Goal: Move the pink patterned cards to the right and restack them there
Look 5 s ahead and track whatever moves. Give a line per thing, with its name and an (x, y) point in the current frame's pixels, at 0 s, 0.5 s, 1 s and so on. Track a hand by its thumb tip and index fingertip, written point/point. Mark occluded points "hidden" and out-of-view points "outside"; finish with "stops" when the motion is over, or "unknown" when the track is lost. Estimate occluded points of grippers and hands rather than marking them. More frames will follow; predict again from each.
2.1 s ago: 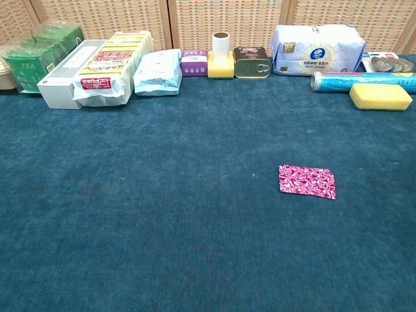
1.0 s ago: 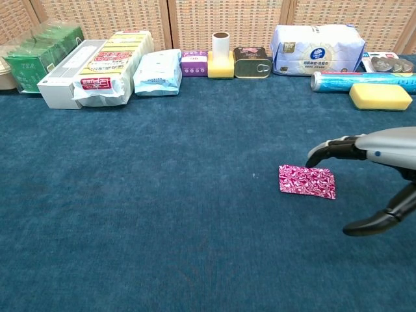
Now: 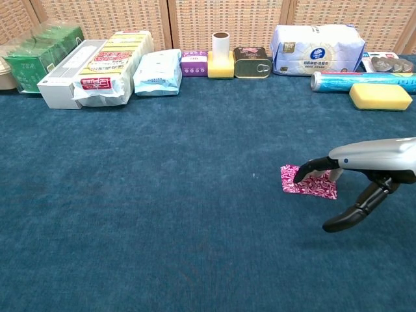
pink patterned card: (311, 181) (309, 168) (295, 155) (286, 150) stops
pink patterned card: (309, 182) (309, 181) (309, 181) (309, 181) (309, 181) (310, 181) (319, 179) (346, 165) (369, 148) stops
silver and black robot hand: (324, 228)/(295, 181) (318, 207)/(296, 167) (292, 184)/(279, 150) (265, 160)/(261, 133) (281, 183)/(266, 150) (310, 227)/(283, 183) (330, 216)/(306, 176) (354, 201)/(333, 163) (369, 174)/(356, 142) (330, 172)/(321, 137) (306, 188)/(297, 148)

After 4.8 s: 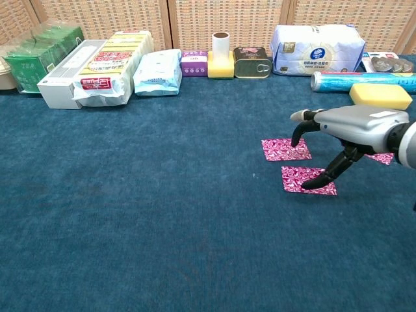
pink patterned card: (308, 181) (308, 181) (308, 181) (308, 181) (309, 181) (310, 182) (317, 171) (350, 144) (370, 132) (369, 140) (367, 143)
silver and black robot hand: (302, 187)/(293, 146) (312, 190)/(302, 151) (323, 196)/(309, 155) (323, 200)/(307, 162) (326, 200)/(311, 167) (329, 198)/(312, 168) (337, 186)/(320, 159) (367, 160)/(358, 136) (384, 148)/(382, 126) (384, 153)/(385, 134) (380, 158)/(381, 138)

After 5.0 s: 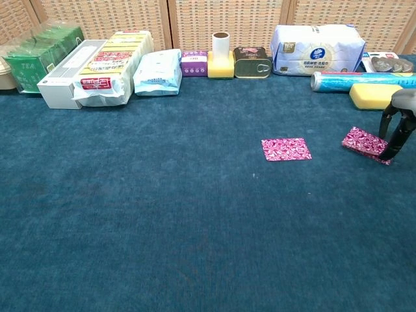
pink patterned card: (286, 150) (286, 150) (286, 150) (286, 150) (286, 150) (286, 150) (286, 150) (286, 150) (287, 151) (295, 142) (347, 124)
silver and black robot hand: (380, 158)/(381, 138) (376, 159)/(378, 140) (369, 158)/(368, 134) (328, 158)/(318, 130) (297, 160)/(285, 132) (289, 162)/(276, 135) (288, 162)/(276, 136) (289, 163)/(277, 137) (291, 164)/(280, 139) (298, 152)/(292, 130) (349, 134)/(346, 113)

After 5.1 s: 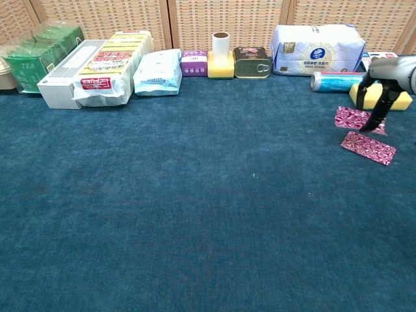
pink patterned card: (360, 120) (371, 131) (368, 136) (371, 141) (372, 144) (373, 146) (369, 146) stops
silver and black robot hand: (361, 131)/(359, 110) (371, 140)/(370, 121) (367, 146)/(367, 127) (370, 150)/(369, 130) (370, 153)/(369, 132) (371, 155)/(371, 135) (368, 155)/(367, 135) (366, 153)/(363, 132) (360, 141)/(350, 102) (354, 127)/(336, 66) outside

